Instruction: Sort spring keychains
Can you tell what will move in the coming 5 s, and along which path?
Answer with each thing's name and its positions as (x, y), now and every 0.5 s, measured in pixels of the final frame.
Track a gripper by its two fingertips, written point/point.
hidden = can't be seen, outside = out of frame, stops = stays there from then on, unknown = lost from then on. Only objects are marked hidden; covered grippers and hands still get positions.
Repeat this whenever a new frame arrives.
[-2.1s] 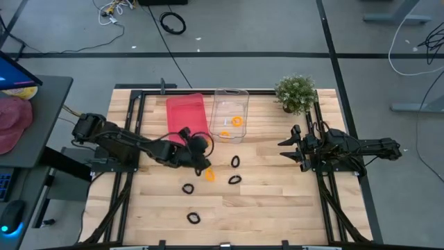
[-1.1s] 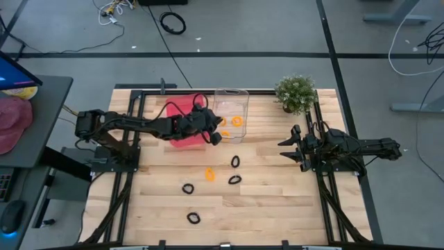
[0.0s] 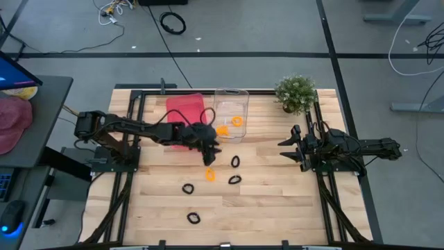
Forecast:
orange spring keychain: (210, 174) hidden hidden hidden hidden hidden hidden hidden hidden (222, 128) (222, 128)
robot's left gripper: (220, 145)/(222, 151) (212, 169)/(212, 176) (212, 177)/(211, 184) (210, 177)/(210, 183) (215, 178)/(215, 179) (224, 162)/(224, 163) (233, 136)/(234, 137) (227, 120)/(228, 124) (218, 127)/(221, 136) (207, 154)/(208, 163) (205, 174)/(205, 183)

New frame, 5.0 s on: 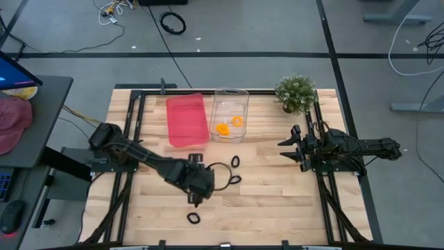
robot's left gripper: (205, 174)/(205, 183) (195, 182)/(195, 191) (193, 199)/(193, 209) (193, 213)/(192, 223) (195, 209)/(195, 218) (195, 209)/(195, 210) (206, 193)/(206, 194) (195, 159)/(195, 159) (197, 138)/(197, 139) (172, 124)/(172, 124) (179, 127)/(179, 128)

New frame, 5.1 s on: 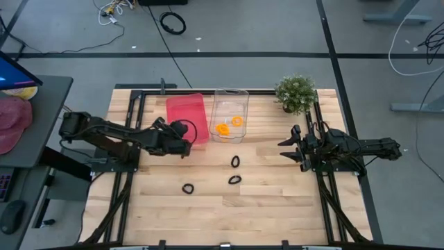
robot's left gripper: (180, 127)/(181, 127) (182, 127)/(184, 128) (181, 129)/(187, 135) (188, 150)/(191, 157) (188, 171)/(188, 179) (188, 184)/(188, 192) (189, 181)/(190, 188) (187, 181)/(187, 182) (199, 177)/(199, 177) (202, 160)/(202, 160) (193, 143)/(194, 143)

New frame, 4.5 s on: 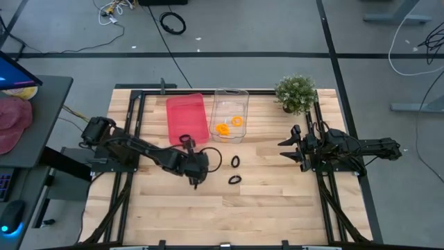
robot's left gripper: (202, 160)/(202, 160) (193, 143)/(194, 143) (179, 127)/(180, 127) (177, 126)/(179, 128) (176, 127)/(181, 133) (182, 131)/(186, 137) (208, 154)/(210, 162) (218, 169)/(218, 177) (228, 176)/(228, 183) (234, 178)/(233, 186) (234, 182)/(233, 189)

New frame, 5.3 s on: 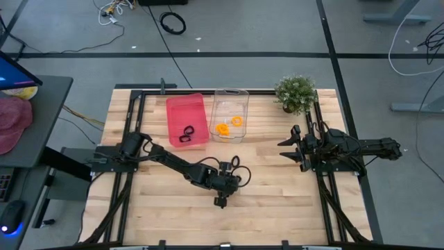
black spring keychain: (234, 180) (234, 180) (234, 180) hidden hidden hidden hidden (192, 139) stops
robot's left gripper: (234, 182)/(233, 189) (231, 185)/(231, 188) (228, 185)/(228, 186) (214, 169)/(214, 169) (198, 153)/(199, 153) (188, 139)/(189, 139) (187, 132)/(190, 135) (199, 139)/(202, 146) (225, 164)/(225, 172) (229, 163)/(228, 170) (231, 164)/(231, 172)

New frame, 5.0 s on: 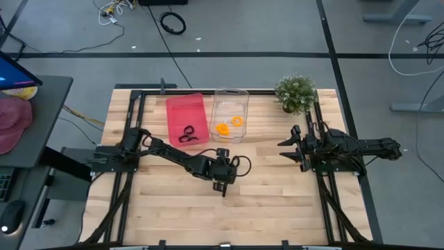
black spring keychain: (235, 162) (235, 161) (232, 160) (220, 160) (207, 152) (188, 139) (178, 127) (178, 126) (182, 126) (184, 129) (185, 131)
robot's left gripper: (231, 164)/(230, 172) (231, 164)/(231, 168) (225, 163)/(225, 164) (219, 159)/(219, 159) (205, 151)/(205, 151) (185, 136)/(185, 136) (169, 125)/(169, 125) (180, 128)/(180, 128) (179, 126)/(179, 126) (181, 123)/(185, 127) (192, 133)/(195, 140)

